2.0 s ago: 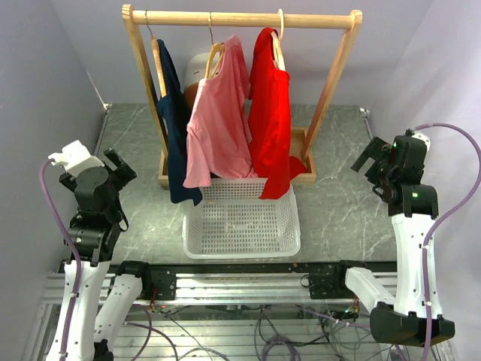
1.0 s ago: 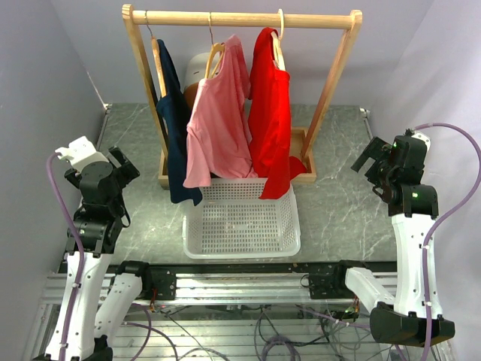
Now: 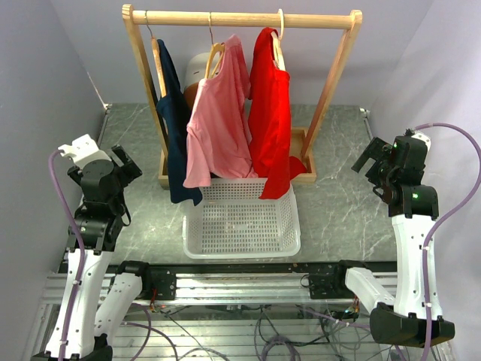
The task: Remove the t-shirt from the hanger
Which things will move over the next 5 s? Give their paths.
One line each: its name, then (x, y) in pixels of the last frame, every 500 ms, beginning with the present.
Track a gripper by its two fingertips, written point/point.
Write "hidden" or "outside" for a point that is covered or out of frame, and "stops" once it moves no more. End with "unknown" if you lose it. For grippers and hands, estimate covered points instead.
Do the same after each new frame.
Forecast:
navy t-shirt: (179, 128) (179, 128) (179, 128) (179, 128) (179, 128) (179, 128) (177, 123) (174, 119) (168, 116) (155, 126) (142, 142)
wooden hanger: (159, 68) (159, 68) (159, 68) (159, 68) (159, 68) (159, 68) (162, 62) (165, 55) (158, 50) (138, 57) (119, 74)
robot's left gripper: (100, 172)/(126, 158) (102, 168)/(128, 155) (99, 115)/(129, 106) (109, 71)/(139, 64) (141, 62)/(166, 55) (156, 61)/(176, 57) (162, 59)/(163, 59) (161, 55)/(163, 55) (155, 49)/(157, 49) (135, 60)/(137, 60) (115, 81)/(117, 81)
robot's right gripper: (360, 162)/(388, 178) (360, 162)/(388, 178) (360, 151)/(390, 164) (363, 134)/(394, 148) (366, 133)/(394, 144) (364, 131)/(391, 141) (362, 131)/(389, 141) (364, 132)/(389, 141) (365, 129)/(390, 138) (366, 128)/(392, 138) (361, 136)/(392, 148)

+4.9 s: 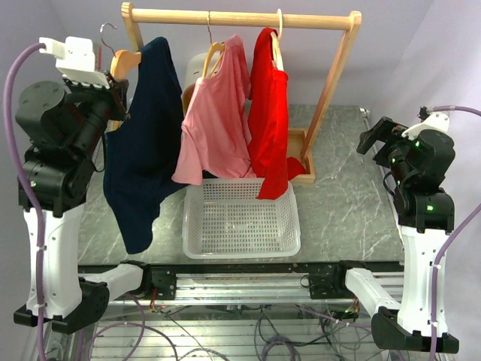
navy t-shirt: (146, 143) (131, 139) (158, 164) (161, 167) (161, 168) (162, 167) (163, 168) (163, 169) (162, 163) (174, 155) (186, 152)
wooden hanger: (129, 76) (95, 69) (170, 102) (172, 110) (163, 109) (164, 106) (164, 109) (164, 111) (160, 113) (168, 118) (182, 123)
pink t-shirt: (216, 120) (216, 120) (221, 118) (223, 118) (223, 118) (223, 118) (223, 118) (224, 118) (227, 118) stops
robot's left gripper: (123, 79)/(125, 80) (89, 81)/(92, 82) (162, 109)/(163, 110) (162, 116)/(163, 116) (152, 115)/(154, 116) (152, 112)/(153, 113) (152, 116)/(154, 116) (153, 118)/(155, 118) (146, 117)/(148, 118) (152, 122)/(154, 124) (158, 126)/(159, 128)
robot's right gripper: (363, 133)/(393, 145) (357, 144)/(388, 157) (356, 120)/(387, 130) (352, 61)/(380, 66) (249, 77)/(279, 70) (181, 119)/(213, 103) (172, 113)/(205, 99) (179, 114)/(187, 111) (204, 100)/(205, 100) (251, 59)/(253, 59) (289, 65)/(291, 65)

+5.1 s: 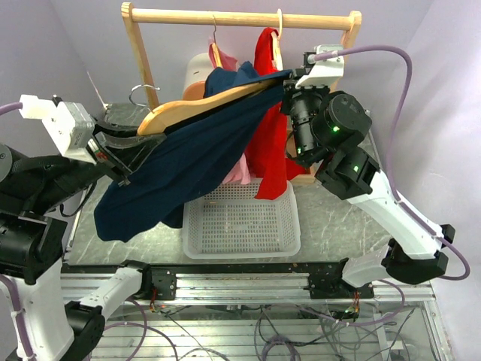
navy t-shirt: (188, 152) (198, 153) (171, 161) (203, 164) (292, 151) (269, 156) (244, 184) (240, 210) (242, 222) stops
wooden hanger: (185, 124) (195, 126) (137, 81) (127, 83) (114, 93) (118, 94) (120, 92) (127, 90) (133, 100) (134, 126) (144, 116)
pink t-shirt: (230, 117) (231, 117) (229, 117) (234, 113) (239, 116) (228, 113) (225, 110) (221, 114) (219, 118) stops
robot's left gripper: (158, 130)/(160, 132) (168, 135)/(169, 137) (122, 96)/(124, 97) (117, 82)/(119, 82) (103, 89)/(105, 88) (112, 91)/(114, 91) (113, 90)/(115, 90) (123, 80)/(125, 80) (119, 100)/(121, 100) (118, 117)/(120, 117) (140, 92)/(142, 92)
robot's right gripper: (293, 70)/(295, 70) (301, 78)/(302, 79) (241, 110)/(243, 109) (232, 107)/(233, 106) (341, 39)/(342, 38) (262, 61)/(263, 60) (247, 102)/(248, 101) (253, 185)/(256, 183) (254, 204)/(270, 195) (258, 181)/(275, 172) (256, 174)/(273, 165)

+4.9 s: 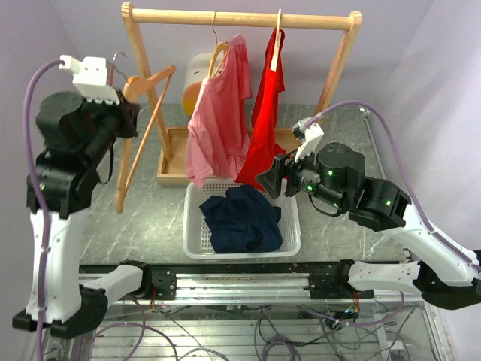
wooden hanger: (140, 124) (160, 87) (162, 79) (162, 68) (163, 67) (160, 72) stops
pink t-shirt: (219, 118) (219, 118) (216, 118) (216, 118) (215, 117) (215, 117) (215, 117) (215, 115) (215, 113) (214, 113) (212, 109)
yellow hanger: (218, 65) (218, 65) (216, 64) (216, 64) (214, 63) (214, 63) (214, 63) (215, 62) (215, 61) (213, 61) (209, 58)
robot's left gripper: (136, 104)/(138, 105) (157, 67)/(158, 67) (154, 60)/(156, 60) (159, 48)/(161, 48) (153, 54)/(173, 54) (125, 39)/(151, 38) (189, 38)/(211, 43) (198, 47)/(219, 52) (209, 57)/(223, 60) (216, 56)/(216, 56) (208, 50)/(208, 50)
robot's right gripper: (257, 176)/(274, 167) (258, 172)/(275, 162) (253, 175)/(269, 167) (249, 175)/(266, 166) (250, 171)/(267, 163) (248, 163)/(266, 154) (252, 164)/(270, 156) (255, 164)/(272, 156) (254, 165)/(271, 158) (253, 167)/(270, 161) (251, 168)/(268, 161)

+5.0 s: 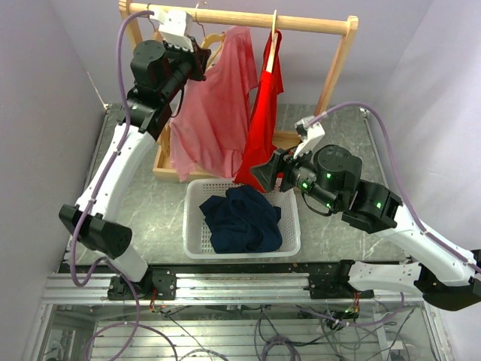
pink t-shirt: (213, 109) (200, 129) (187, 146) (182, 157) (183, 162) (182, 162) (184, 162) (192, 161) (200, 162) (201, 167) (202, 173)
yellow hanger: (210, 57) (196, 80) (181, 96) (178, 109) (180, 115) (180, 116) (184, 118) (192, 125) (199, 135) (203, 141) (202, 135)
robot's left gripper: (210, 51)/(210, 51) (197, 70)/(197, 70) (171, 90)/(171, 90) (176, 107)/(176, 107) (177, 110)/(177, 110) (176, 109)/(176, 109) (181, 113)/(181, 113) (181, 126)/(181, 126) (188, 148)/(188, 148) (187, 155)/(187, 155) (181, 156)/(181, 156)
robot's right gripper: (252, 168)/(268, 161) (242, 156)/(260, 148) (201, 115)/(226, 105) (191, 111)/(214, 103) (191, 109)/(214, 102) (185, 117)/(207, 110) (206, 109)/(208, 108) (245, 94)/(246, 94) (261, 95)/(262, 95) (270, 110)/(271, 110) (271, 121)/(272, 121)

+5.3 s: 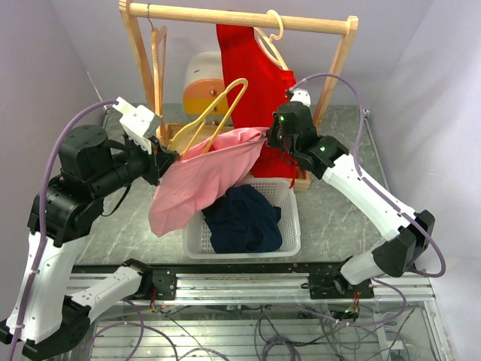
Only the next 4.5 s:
pink t-shirt: (203, 176) (203, 176) (202, 166) (211, 175) (222, 196) (224, 207) (224, 207) (222, 207) (218, 204) (221, 189)
yellow hanger: (201, 131) (200, 112) (199, 90) (195, 80) (189, 68) (186, 54) (194, 50) (198, 54) (188, 68) (185, 74)
robot's left gripper: (176, 153)/(176, 153) (181, 136)/(181, 136) (188, 93)/(188, 93) (191, 84)/(191, 84) (180, 58)/(180, 58) (180, 43)/(180, 43) (190, 40)/(190, 40) (194, 47)/(194, 47) (183, 57)/(199, 58) (172, 50)/(190, 52)
robot's right gripper: (271, 133)/(272, 133) (253, 149)/(254, 149) (230, 173)/(231, 172) (253, 218)/(254, 217) (261, 239)/(262, 239) (263, 238)/(264, 237) (257, 238)/(258, 237) (252, 239)/(253, 238) (246, 233)/(247, 232) (235, 186)/(236, 185)

